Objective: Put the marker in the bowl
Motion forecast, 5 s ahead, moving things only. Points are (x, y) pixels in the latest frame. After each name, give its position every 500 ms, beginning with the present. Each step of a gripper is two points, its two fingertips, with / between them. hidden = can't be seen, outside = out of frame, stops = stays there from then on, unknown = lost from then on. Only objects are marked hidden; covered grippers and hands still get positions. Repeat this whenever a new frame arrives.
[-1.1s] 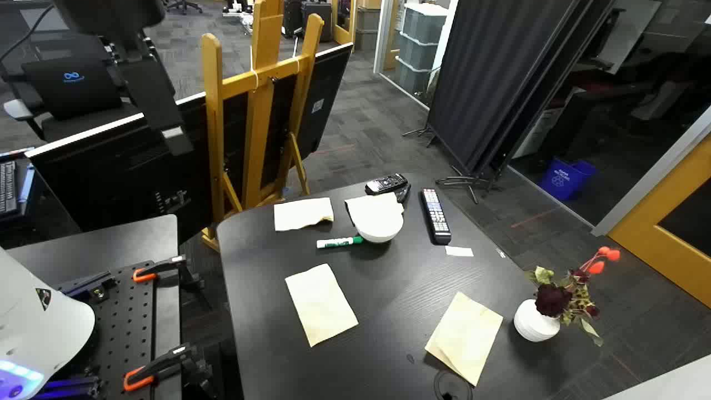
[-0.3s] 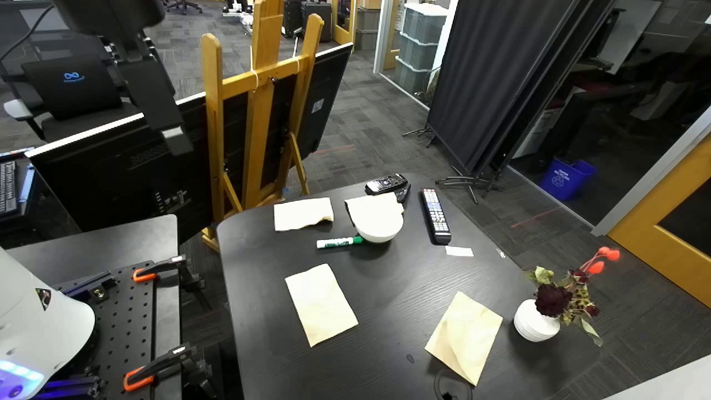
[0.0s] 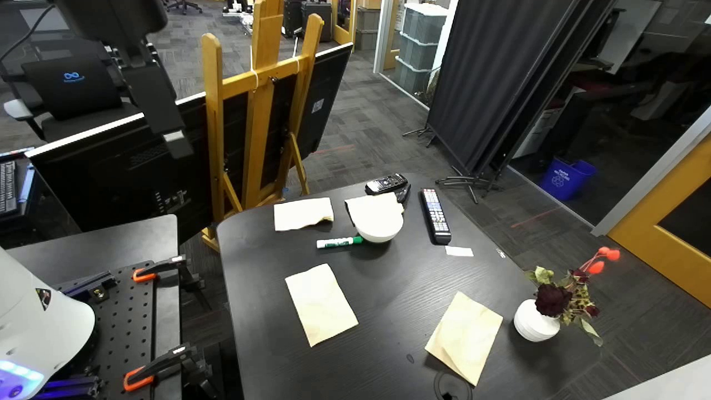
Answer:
gripper: (188, 152)/(171, 116) (207, 178)/(190, 147) (244, 191)/(231, 165) (273, 206)/(263, 179) (288, 217)/(280, 191) (288, 218)/(280, 192) (303, 226)/(295, 200) (317, 243)/(313, 218) (322, 248)/(318, 223) (326, 249)/(322, 224) (330, 251)/(326, 225)

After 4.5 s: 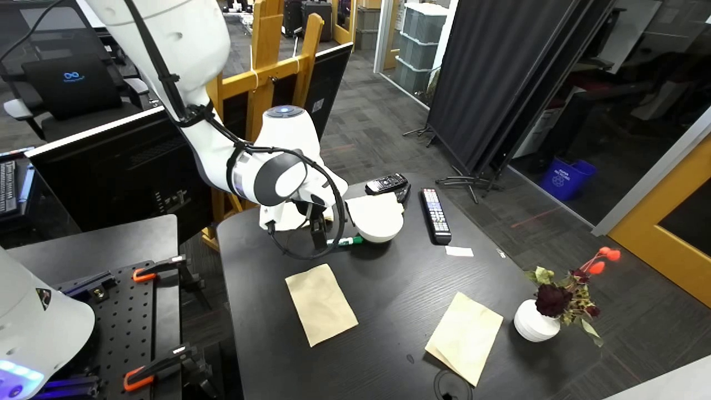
white marker with green cap: (340, 241) (340, 241) (340, 241) (347, 240) (355, 238) (364, 237) (371, 223) (377, 208) (377, 211) (374, 218) (372, 224)
gripper: (326, 249)/(322, 224) (330, 251)/(326, 225) (333, 252)/(330, 232) (333, 248)/(332, 242) (337, 249)/(336, 244) (351, 243)/(352, 237) (360, 213)/(361, 207) (368, 208)/(368, 202) (372, 218)/(371, 202) (377, 218)/(379, 192) (367, 214)/(368, 187)

